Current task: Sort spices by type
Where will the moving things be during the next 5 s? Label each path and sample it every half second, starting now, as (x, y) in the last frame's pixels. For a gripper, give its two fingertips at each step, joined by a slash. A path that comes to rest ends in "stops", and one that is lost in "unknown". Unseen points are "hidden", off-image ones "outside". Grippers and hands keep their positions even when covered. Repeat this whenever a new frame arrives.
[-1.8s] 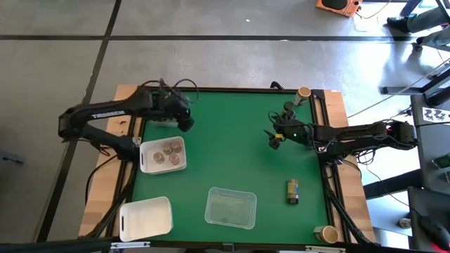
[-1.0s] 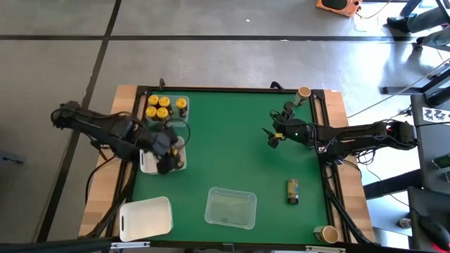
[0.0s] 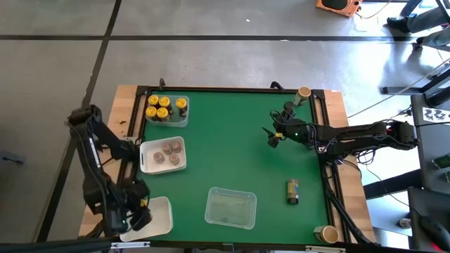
yellow-lidded spice jar: (146, 209) hidden hidden hidden hidden (132, 208) stops
robot's left gripper: (145, 201)/(149, 210) (138, 196)/(144, 206) (137, 196)/(143, 206) (131, 195)/(140, 207) (153, 178)/(161, 191) (176, 138)/(185, 151) (177, 101)/(190, 110) (179, 88)/(192, 93) (177, 93)/(190, 97) (177, 98)/(189, 103) (179, 102)/(187, 105)
robot's right gripper: (262, 127)/(270, 115) (263, 126)/(271, 114) (263, 126)/(271, 114) (263, 127)/(271, 114) (262, 127)/(270, 115) (261, 126)/(269, 113) (255, 125)/(261, 112) stops

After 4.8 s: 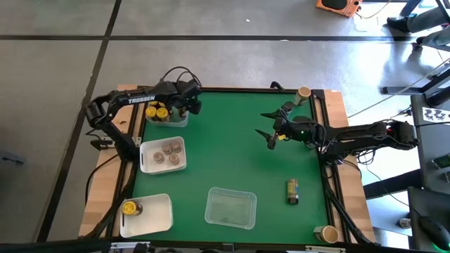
yellow-lidded spice jar: (181, 107) hidden hidden (186, 156) (170, 188) (156, 206) (151, 209) hidden hidden (145, 205) (145, 205)
yellow-lidded spice jar: (164, 115) hidden hidden (174, 119) stops
yellow-lidded spice jar: (166, 105) hidden hidden (180, 110) stops
yellow-lidded spice jar: (155, 104) hidden hidden (169, 106) stops
yellow-lidded spice jar: (153, 115) hidden hidden (164, 117) stops
clear plastic container: (167, 111) (172, 113) (176, 115) stops
robot's left gripper: (178, 101)/(187, 104) (181, 99)/(190, 103) (184, 106)/(192, 113) (185, 137)/(191, 146) (171, 179)/(174, 190) (154, 197)/(158, 208) (150, 197)/(156, 208) (150, 194)/(156, 204) (148, 193)/(155, 207) (160, 181)/(169, 196) (182, 146)/(192, 160)

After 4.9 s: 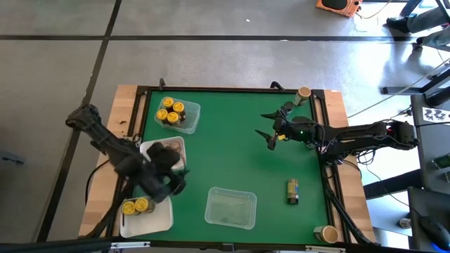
yellow-lidded spice jar: (174, 119) (174, 119) (174, 119) (174, 119) hidden hidden hidden hidden (160, 186) (154, 208) (157, 207)
robot's left gripper: (180, 156)/(189, 170) (181, 116)/(193, 127) (171, 105)/(180, 118) (170, 109)/(178, 122) (171, 114)/(178, 126) (173, 115)/(177, 124) (178, 115)/(183, 124) (171, 143)/(175, 154) (155, 178)/(157, 190) (152, 199)/(153, 212) (155, 201)/(157, 214)

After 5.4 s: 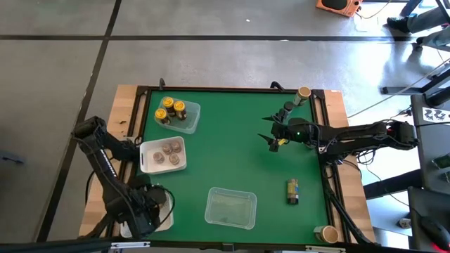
robot's left gripper: (155, 195)/(158, 207) (158, 190)/(162, 202) (162, 186)/(166, 201) (176, 142)/(183, 156) (177, 111)/(186, 123) (174, 98)/(184, 108) (171, 90)/(181, 98) (167, 97)/(178, 103) (175, 97)/(184, 106) stops
robot's right gripper: (258, 133)/(262, 119) (258, 133)/(262, 119) (258, 133)/(262, 119) (258, 133)/(262, 119) (257, 126)/(263, 112) (263, 108)/(272, 96) stops

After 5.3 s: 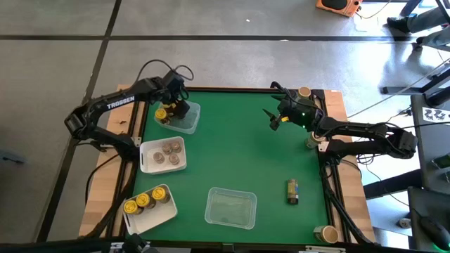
yellow-lidded spice jar: hidden hidden hidden (180, 107) (182, 105) (185, 107) (188, 117) (187, 124) (186, 131) (182, 150) (178, 178)
robot's left gripper: (174, 96)/(182, 104) (174, 98)/(182, 108) (175, 101)/(182, 110) (177, 103)/(182, 110) (178, 99)/(184, 106) (181, 100)/(186, 108) (186, 109)/(190, 118) (183, 117)/(187, 126) (182, 123)/(185, 133) (177, 140)/(180, 150) (174, 168)/(175, 177)

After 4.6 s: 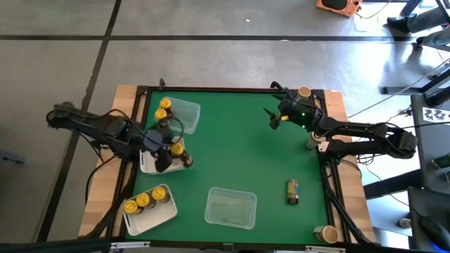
yellow-lidded spice jar: (181, 155) (177, 183) (165, 211) (153, 213) (143, 215) stops
robot's left gripper: (177, 146)/(179, 155) (173, 173)/(174, 182) (163, 199)/(162, 209) (145, 208)/(149, 218) (133, 209)/(138, 219) (131, 206)/(139, 220) (154, 184)/(159, 198) (172, 134)/(182, 148) (153, 99)/(168, 106) (155, 106)/(169, 112) (154, 108)/(167, 115)
robot's right gripper: (264, 107)/(273, 95) (261, 110)/(270, 98) (259, 107)/(268, 96) (259, 106)/(268, 96) (259, 106)/(268, 96) (259, 106)/(268, 96) (259, 107)/(268, 96) (259, 106)/(268, 96) (259, 107)/(268, 97) (259, 114)/(267, 103) (259, 113)/(267, 102)

